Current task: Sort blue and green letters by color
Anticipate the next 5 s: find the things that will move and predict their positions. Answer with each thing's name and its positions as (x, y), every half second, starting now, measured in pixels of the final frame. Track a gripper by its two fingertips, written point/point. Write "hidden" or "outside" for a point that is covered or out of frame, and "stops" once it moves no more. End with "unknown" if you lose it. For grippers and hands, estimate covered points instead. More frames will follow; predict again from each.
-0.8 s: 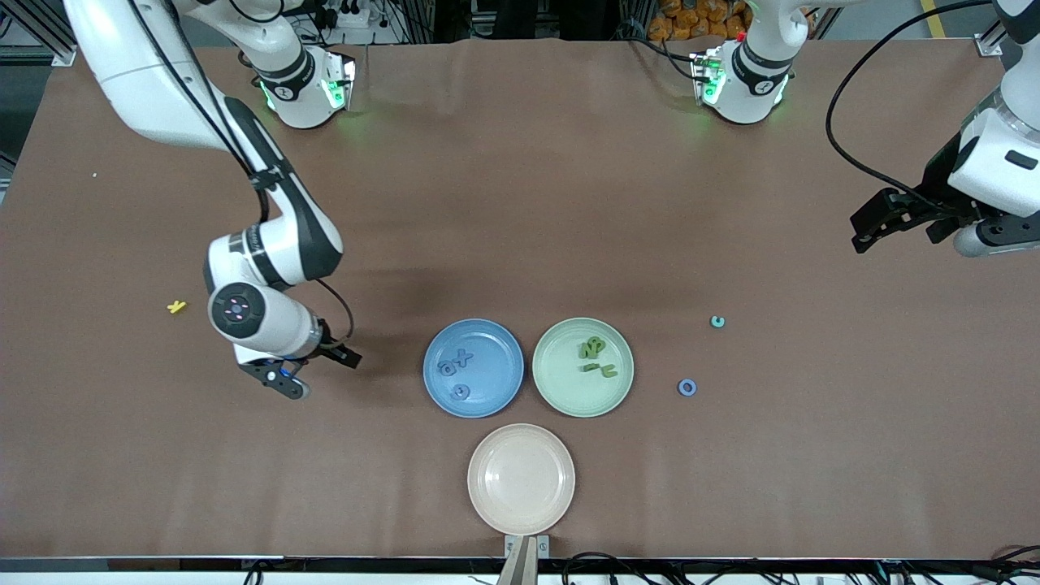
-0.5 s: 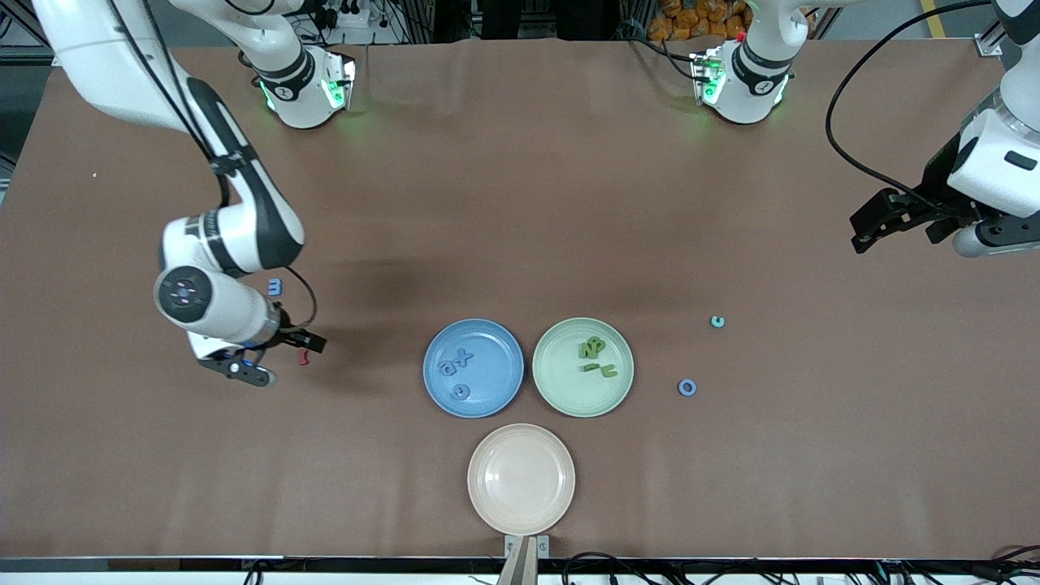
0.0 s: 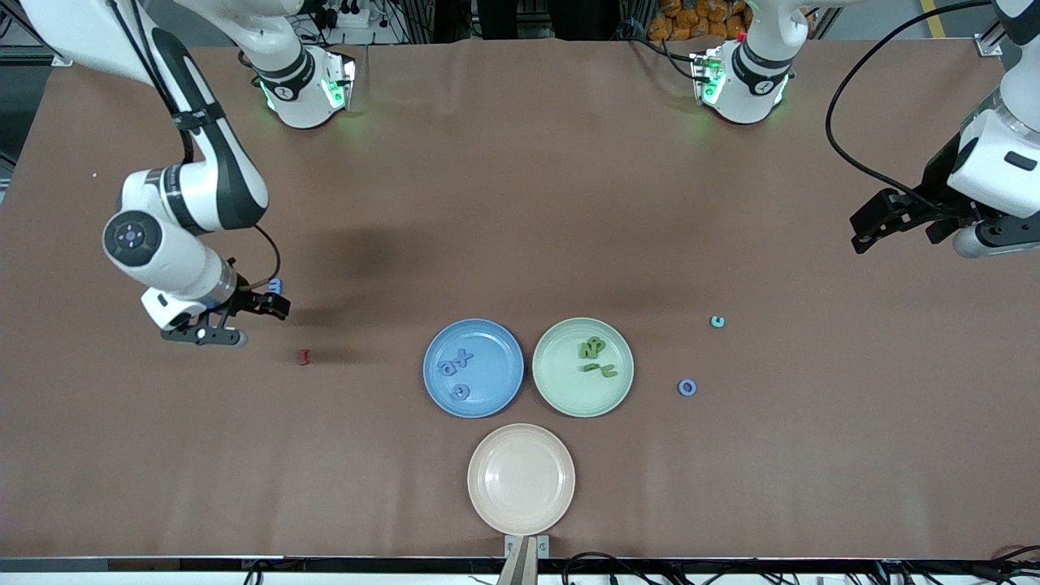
blue letter E: (275, 288) (275, 288) (275, 288) (275, 288) (275, 288) (275, 288) (275, 288) (275, 288) (277, 288) (307, 304) (351, 333)
robot's right gripper: (236, 312)/(281, 316) (229, 300)/(271, 292) (234, 296)/(274, 287) (242, 294)/(281, 287) (246, 293)/(285, 287) (250, 294)/(289, 290) (254, 294)/(288, 291) (265, 295)/(277, 294) (270, 297)/(281, 296) (296, 311)/(307, 313) (343, 352)/(350, 358)

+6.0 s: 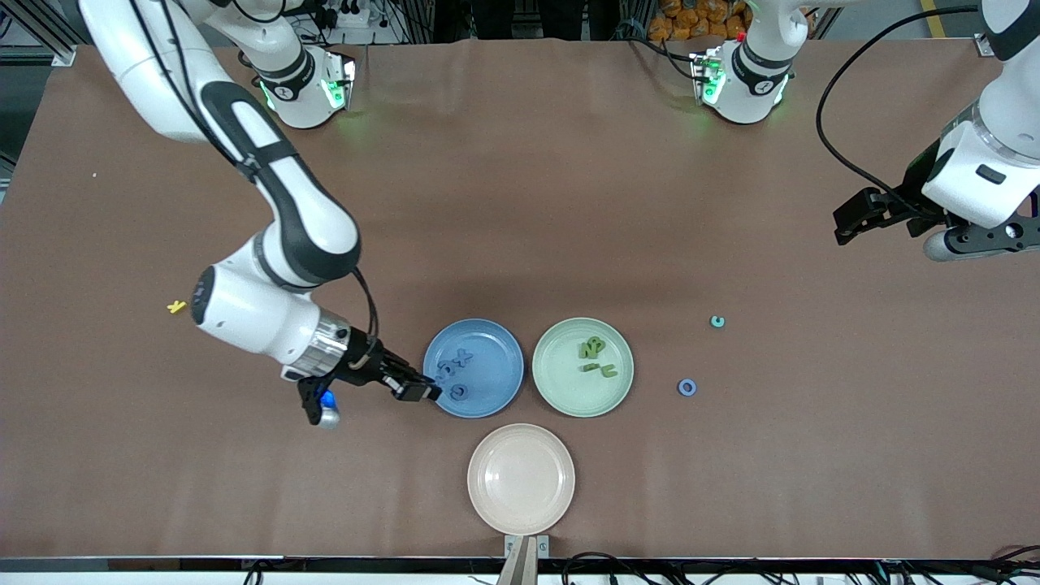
blue letter E: (436, 390) (464, 392) (474, 396) stops
robot's left gripper: (841, 240)/(906, 232) (840, 240)/(906, 232) (835, 240)/(900, 232) (835, 234)/(900, 227) (831, 219)/(895, 214) (830, 217)/(895, 212) (842, 212)/(908, 207) (872, 215)/(939, 209) (876, 216)/(944, 213) (884, 217)/(958, 213) (883, 217)/(957, 213)
robot's right gripper: (433, 386)/(439, 393) (476, 387)/(483, 394) (462, 385)/(478, 403) (446, 386)/(467, 410) (393, 375)/(421, 392) (247, 312)/(289, 313) (142, 259)/(196, 258) (78, 222)/(141, 220) (104, 228)/(167, 224) (95, 219)/(161, 214) (84, 211)/(152, 207)

